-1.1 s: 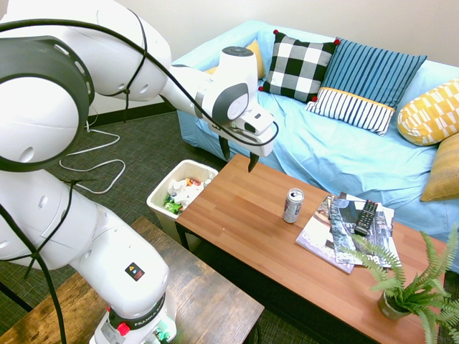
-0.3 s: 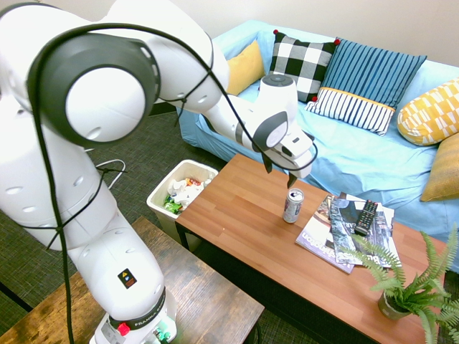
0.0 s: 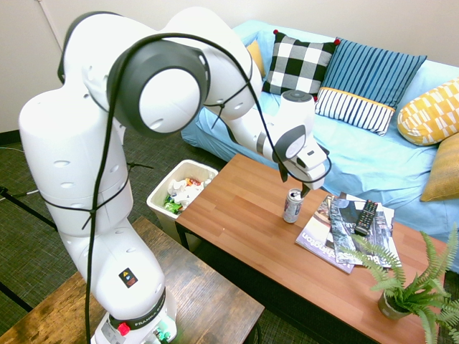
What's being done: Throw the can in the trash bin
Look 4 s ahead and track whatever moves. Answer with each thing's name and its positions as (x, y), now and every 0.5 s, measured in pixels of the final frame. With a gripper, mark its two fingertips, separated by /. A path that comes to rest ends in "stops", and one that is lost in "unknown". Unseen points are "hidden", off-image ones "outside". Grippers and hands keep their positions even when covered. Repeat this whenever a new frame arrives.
silver soda can: (293, 206) (293, 206) (293, 206) (292, 206) (292, 206) (278, 187) (241, 152) (217, 161) (193, 170)
gripper: (301, 194)/(284, 179) (305, 200)/(290, 186) (303, 208)/(289, 194) (299, 208)/(285, 194) (301, 204)/(288, 192) (298, 195)/(290, 187) (235, 142)/(225, 137) (182, 169)/(173, 167) (186, 167)/(178, 165)

